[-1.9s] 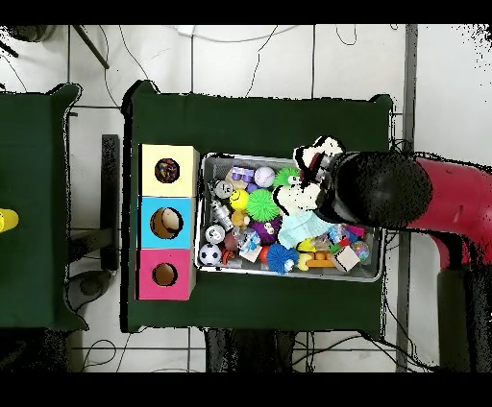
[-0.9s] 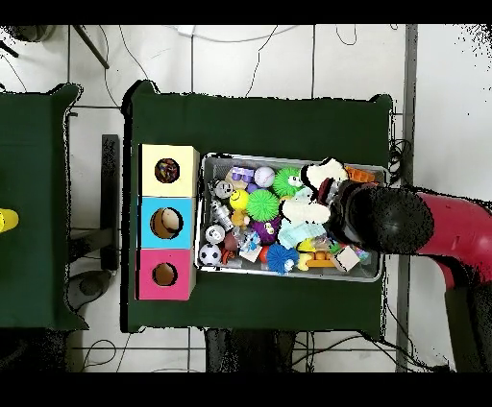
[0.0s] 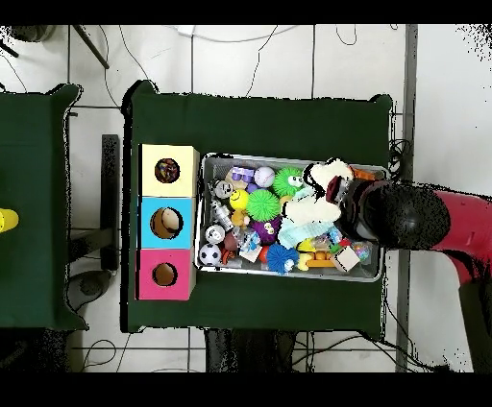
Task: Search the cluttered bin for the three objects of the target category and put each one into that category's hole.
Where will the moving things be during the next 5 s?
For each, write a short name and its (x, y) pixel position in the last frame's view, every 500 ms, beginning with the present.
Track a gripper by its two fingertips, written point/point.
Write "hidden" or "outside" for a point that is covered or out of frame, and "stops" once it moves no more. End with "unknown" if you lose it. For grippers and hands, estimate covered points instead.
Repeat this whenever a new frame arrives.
cream cloth: (320, 194) (337, 191) (359, 180) (369, 173) (379, 177) (375, 193) (358, 209) (342, 218) (335, 219) stops
gripper: (340, 187)/(340, 187) (361, 180)/(361, 180) (387, 161)/(387, 161) (397, 154)/(397, 154) (407, 164)/(407, 164) (399, 183)/(399, 183) (380, 204)/(380, 204) (355, 212)/(364, 212) (335, 216)/(352, 216) (298, 203)/(317, 201) (236, 198)/(254, 193)

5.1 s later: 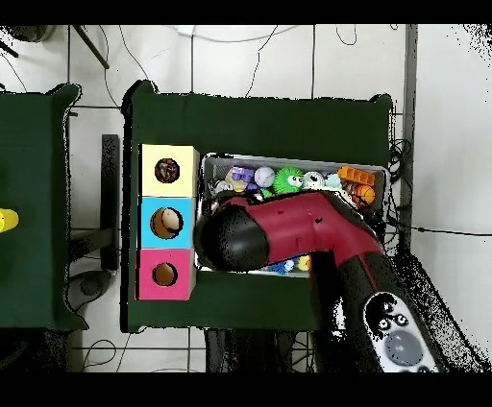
gripper: (225, 198)/(243, 193) (203, 187)/(220, 182) (216, 168)/(233, 165) (229, 151)/(246, 149) (256, 142)/(273, 142) (275, 148)/(291, 149) (287, 154)/(302, 155) (274, 152)/(291, 153) (257, 154)/(273, 153) (249, 171)/(263, 170) (241, 188)/(256, 186)

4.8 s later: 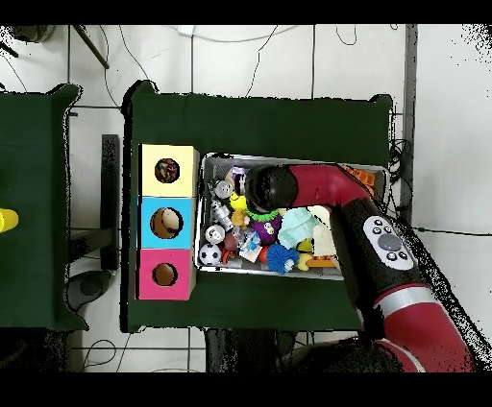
gripper: (245, 180)/(260, 178) (239, 192)/(253, 190) (234, 198)/(248, 195) (240, 201)/(254, 199) (248, 209)/(262, 207) (248, 210)/(263, 208) (239, 219)/(253, 218) (241, 216)/(254, 215) (245, 216)/(258, 216) (257, 206)/(257, 206) (263, 204)/(263, 204)

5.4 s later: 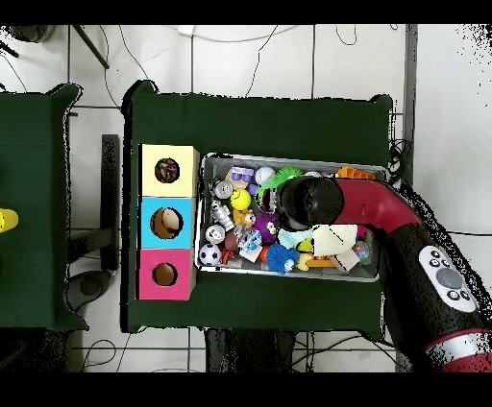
green spiky ball with eyes: (274, 193) (290, 181) (303, 168) (314, 153) (314, 150) hidden hidden (222, 202) stops
gripper: (279, 198)/(279, 198) (301, 184)/(301, 184) (317, 168)/(317, 168) (329, 153)/(329, 153) (317, 148)/(317, 148) (274, 136)/(274, 136) (233, 147)/(252, 144) (228, 149)/(248, 147) (237, 150)/(258, 148) (262, 154)/(281, 154) (310, 162)/(329, 164)

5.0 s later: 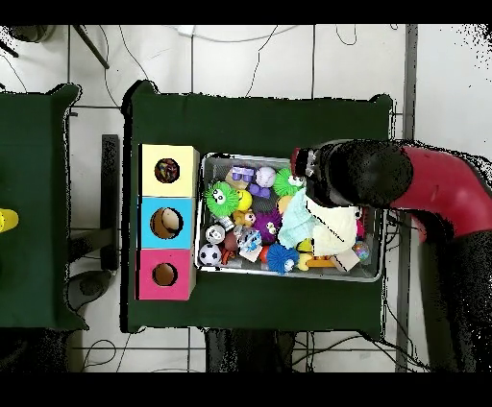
gripper: (310, 161)/(328, 164) (344, 178)/(361, 182) (338, 184)/(354, 187) (315, 181)/(329, 182) (308, 180)/(318, 180) (307, 180)/(320, 181) (297, 175)/(311, 175) (292, 176)/(307, 175) (288, 188)/(304, 188) (274, 196)/(291, 196) (283, 212)/(300, 212)

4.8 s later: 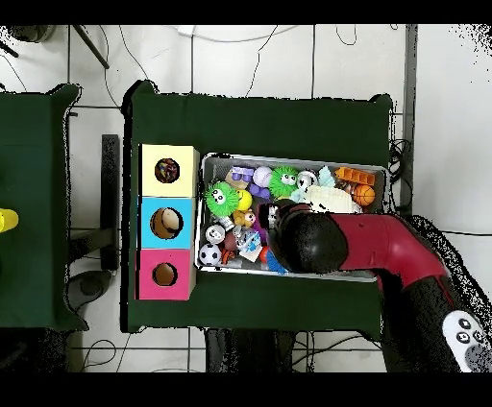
cream cloth: (331, 220) (331, 220) (331, 220) (331, 220) (331, 220) (331, 220) (331, 219) (330, 215) (328, 211) stops
gripper: (274, 206)/(291, 205) (305, 223)/(321, 224) (311, 235)/(327, 237) (295, 240)/(310, 240) (288, 249)/(302, 249) (298, 256)/(311, 257) (308, 250)/(320, 251) (302, 240)/(314, 242) (297, 231)/(309, 232) (302, 226)/(302, 226) (299, 225)/(299, 225)

